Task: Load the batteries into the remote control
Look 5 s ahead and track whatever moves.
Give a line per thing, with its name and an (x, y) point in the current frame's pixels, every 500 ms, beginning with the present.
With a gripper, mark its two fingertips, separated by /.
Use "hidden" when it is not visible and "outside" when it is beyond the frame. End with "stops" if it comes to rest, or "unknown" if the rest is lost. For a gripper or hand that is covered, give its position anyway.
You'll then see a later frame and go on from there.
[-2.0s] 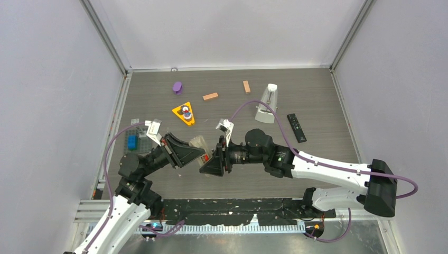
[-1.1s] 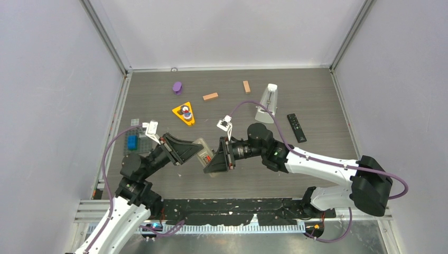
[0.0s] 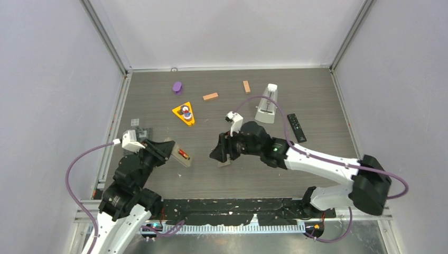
beige remote control: (178, 152) (170, 157) (169, 157) (173, 157) (185, 157) (207, 156) (217, 149) (218, 144) (217, 142) (217, 139) (217, 132)
red battery: (183, 154) (175, 158) (173, 159) (178, 159) (189, 159) (211, 157) (220, 150) (222, 145) hidden hidden (221, 133)
red battery: hidden hidden hidden hidden (208, 154) (210, 146) (219, 149) (221, 147) hidden hidden (219, 135)
robot's left gripper: (170, 142)/(173, 141) (160, 147)/(163, 145) (158, 148)/(162, 146) (164, 147)/(167, 145) (178, 146)/(181, 145) (202, 143)/(203, 140) (213, 134)/(213, 132) (213, 130)/(213, 129) (213, 129)/(213, 128) (212, 126)/(211, 124) (208, 122)/(207, 119)
robot's right gripper: (211, 155)/(220, 150) (213, 157)/(221, 152) (215, 153)/(216, 152) (214, 157)/(215, 156) (209, 155)/(210, 153) (212, 147)/(213, 145) (224, 149)/(225, 148) (223, 146)/(224, 145) (219, 148)/(225, 144) (220, 145)/(233, 136) (225, 141)/(240, 137)

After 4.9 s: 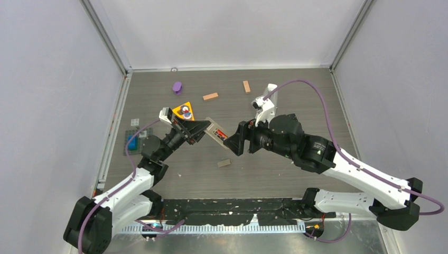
robot's right gripper: (225, 141)/(240, 134) (228, 135)/(241, 134) (222, 134)/(233, 134) (222, 136)/(232, 137) (222, 135)/(232, 137) (223, 136)/(233, 137) (224, 136)/(233, 138) (223, 138)/(231, 139) (221, 137)/(228, 138) (220, 138)/(227, 140) (220, 140)/(229, 143)

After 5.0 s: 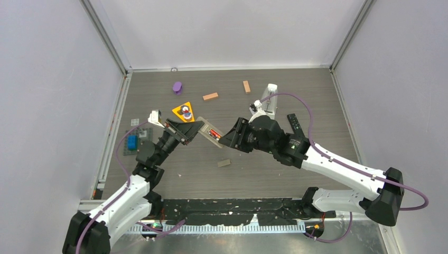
beige remote control: (211, 132) (210, 136) (213, 139) (212, 143) (206, 145) (198, 151) (183, 151) (178, 149) (178, 149) (198, 150) (225, 151)
beige battery cover: (224, 163) (224, 163) (224, 163) (224, 163) (224, 163) (224, 163) hidden (224, 163) hidden (229, 142) (238, 139)
red battery: (216, 134) (214, 137) (217, 142) (215, 146) (210, 147) (202, 152) (189, 153) (183, 151) (184, 152) (203, 152) (229, 152)
red battery: (214, 135) (213, 139) (215, 143) (214, 147) (209, 148) (201, 154) (188, 154) (182, 152) (183, 153) (202, 153) (227, 154)
robot's left gripper: (203, 122)/(202, 121) (200, 125)/(200, 124) (205, 129)/(205, 128) (207, 132)/(207, 132) (201, 132)/(201, 131) (189, 141)/(191, 139) (176, 141)/(178, 139) (169, 140)/(172, 138) (169, 140)/(172, 138) (189, 137)/(191, 136) (217, 140)/(219, 138)
robot's right gripper: (220, 140)/(228, 143) (222, 140)/(234, 142) (217, 140)/(229, 140) (214, 148)/(222, 147) (214, 149)/(228, 145) (226, 167)/(234, 153) (227, 167)/(229, 153) (227, 165)/(227, 159) (228, 163)/(228, 158) (233, 150)/(236, 146) (238, 145)/(243, 143)

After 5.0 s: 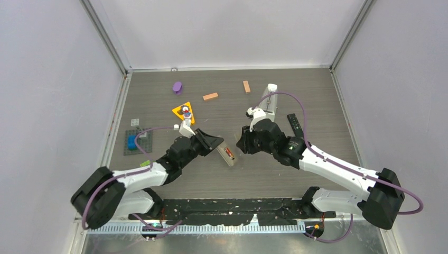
beige battery cover: (238, 139) (239, 142) (239, 146) hidden hidden hidden (228, 158) stops
robot's left gripper: (219, 139)/(222, 138) (226, 136)/(228, 133) (219, 145)/(225, 140) (205, 152)/(218, 144) (190, 152)/(201, 144) (188, 155)/(198, 146) (183, 160)/(193, 150) stops
robot's right gripper: (238, 144)/(243, 143) (241, 147)/(245, 146) (241, 150)/(245, 148) (235, 154)/(239, 151) (232, 156)/(235, 152) (233, 159)/(235, 155) (231, 160)/(234, 155) (230, 160)/(233, 156) (229, 160)/(232, 156) (228, 161)/(232, 154) (224, 159)/(233, 148)

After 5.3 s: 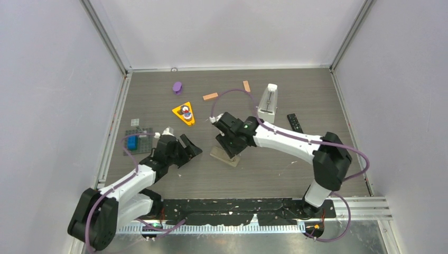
robot's left gripper: (190, 158)/(200, 149) (198, 152)/(209, 145) (201, 150)/(211, 143) (202, 149)/(212, 142) (204, 148)/(213, 141) (204, 148)/(213, 142) (204, 148)/(213, 142) (201, 149)/(211, 143) (181, 146)/(194, 138) (174, 151)/(189, 142) (181, 149)/(196, 143)
robot's right gripper: (230, 155)/(237, 149) (230, 158)/(241, 157) (228, 156)/(234, 157) (228, 153)/(236, 155) (230, 157)/(238, 159) (230, 158)/(233, 158) (230, 158)/(232, 158) (229, 155)/(232, 155) (218, 155)/(232, 146) (223, 164)/(229, 155) (222, 163)/(229, 156)

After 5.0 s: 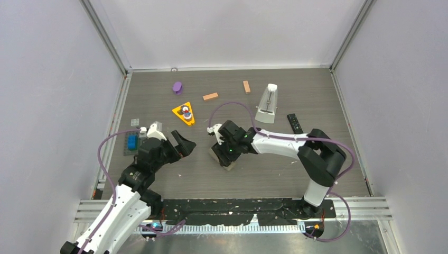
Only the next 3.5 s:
beige remote control: (221, 159) (213, 147) (209, 141) (213, 140) (233, 137) (261, 138) (273, 142) (273, 146)
robot's left gripper: (179, 150)/(194, 143) (198, 136)/(207, 136) (207, 128)/(210, 131) (212, 130)/(212, 131) (225, 127)/(232, 123) (266, 127)/(275, 122) (266, 138)/(275, 134) (260, 142)/(278, 134)
robot's right gripper: (222, 163)/(229, 156) (213, 148)/(217, 144) (212, 147)/(213, 144) (212, 147)/(215, 145) (259, 127)/(276, 129) (301, 131)/(318, 137) (304, 136)/(320, 142) (302, 137)/(318, 143)

